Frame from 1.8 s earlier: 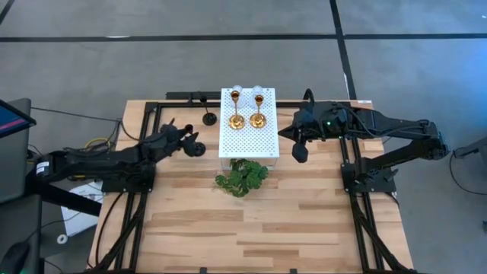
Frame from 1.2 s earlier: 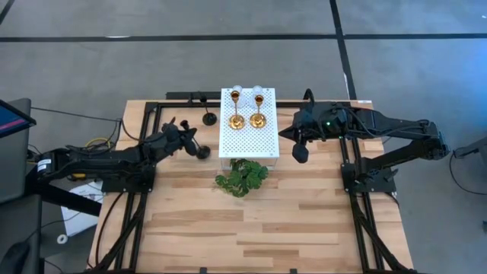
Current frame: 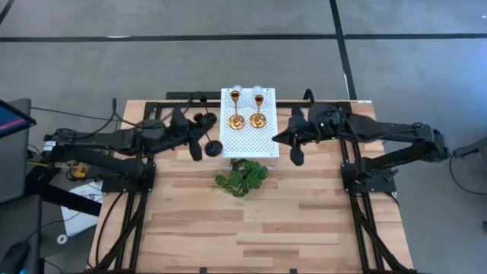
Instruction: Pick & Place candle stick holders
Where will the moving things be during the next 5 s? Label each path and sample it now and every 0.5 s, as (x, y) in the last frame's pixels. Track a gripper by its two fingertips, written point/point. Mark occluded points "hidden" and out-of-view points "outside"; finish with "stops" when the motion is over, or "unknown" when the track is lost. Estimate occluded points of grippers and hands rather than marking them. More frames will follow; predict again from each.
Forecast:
black candlestick holder: (208, 138) (221, 144) (233, 150) (246, 156) (247, 156) (249, 156) (251, 155) (256, 149) (262, 143) (264, 139) (263, 135)
left gripper: (213, 124)/(212, 122) (227, 132)/(225, 130) (240, 141)/(239, 138) (254, 149)/(253, 146) (256, 149)/(255, 146) (257, 149)/(257, 146) (257, 148)/(256, 145) (247, 145)/(246, 139) (238, 141)/(236, 133) (231, 138)/(229, 129) (230, 136)/(227, 128)
right gripper: (272, 139)/(272, 138) (263, 146)/(262, 142) (254, 152)/(251, 146) (246, 158)/(241, 150) (246, 158)/(242, 152) (245, 158)/(243, 154) (246, 157)/(245, 154) (251, 149)/(250, 146) (255, 142)/(255, 139) (258, 135)/(258, 133) (257, 132)/(257, 129)

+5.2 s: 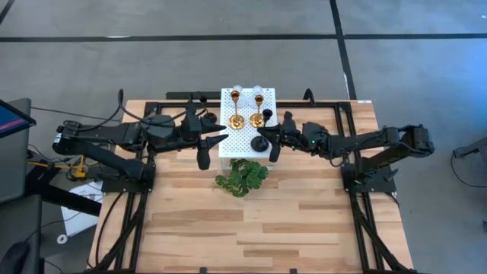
left gripper: (229, 135)/(227, 127) (229, 135)/(227, 127) (229, 135)/(227, 127) (222, 132)/(219, 125) (205, 129)/(202, 124) (196, 129)/(195, 127) (199, 126)/(198, 124) (202, 119)/(201, 117) (203, 116)/(201, 115) (205, 112)/(192, 102) (210, 110)/(196, 99)
right gripper: (256, 130)/(256, 128) (256, 128)/(256, 126) (257, 131)/(258, 125) (270, 131)/(274, 121) (295, 127)/(298, 118) (306, 124)/(308, 117) stops

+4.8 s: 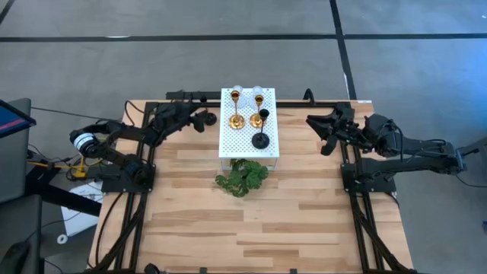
black candlestick holder: (208, 113) (208, 113) (207, 112) (196, 112) (192, 114) (207, 124) (228, 135) (237, 137) stops
left gripper: (208, 110)/(193, 99) (214, 110)/(199, 98) (208, 106)/(205, 103) (198, 103)/(195, 101) (193, 104)/(191, 102) (210, 117)/(209, 114) (234, 130)/(232, 127) (244, 132)/(243, 129) (245, 127)/(243, 124) (247, 129)/(246, 126) (249, 130)/(241, 118)

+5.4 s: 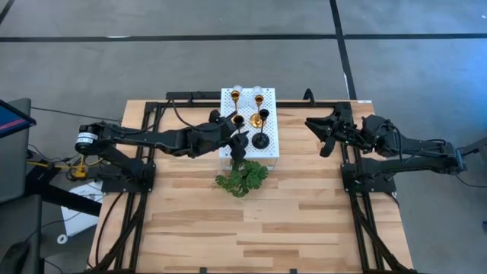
left gripper: (250, 131)/(237, 111) (239, 130)/(229, 114) (223, 130)/(218, 120) (204, 134)/(203, 130) (190, 134)/(190, 133) (178, 132)/(178, 130) (176, 132)/(176, 130) (174, 130)/(174, 129) (174, 130)/(174, 128) (169, 132)/(169, 131) (162, 136)/(162, 135)
right gripper: (304, 123)/(306, 118) (304, 123)/(306, 118) (304, 124)/(305, 120) (304, 130)/(305, 126) (310, 135)/(310, 134) (327, 138)/(327, 136) (338, 135)/(338, 134) (321, 142)/(321, 141) (307, 152)/(307, 150) stops

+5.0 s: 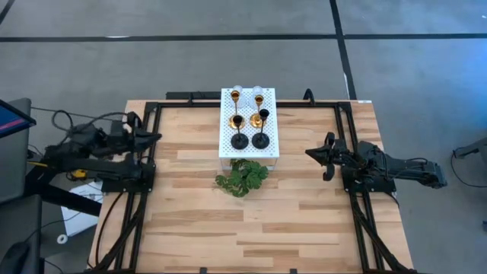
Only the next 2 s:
left gripper: (162, 136)/(162, 135) (183, 150)/(183, 148) (192, 156)/(192, 155) stops

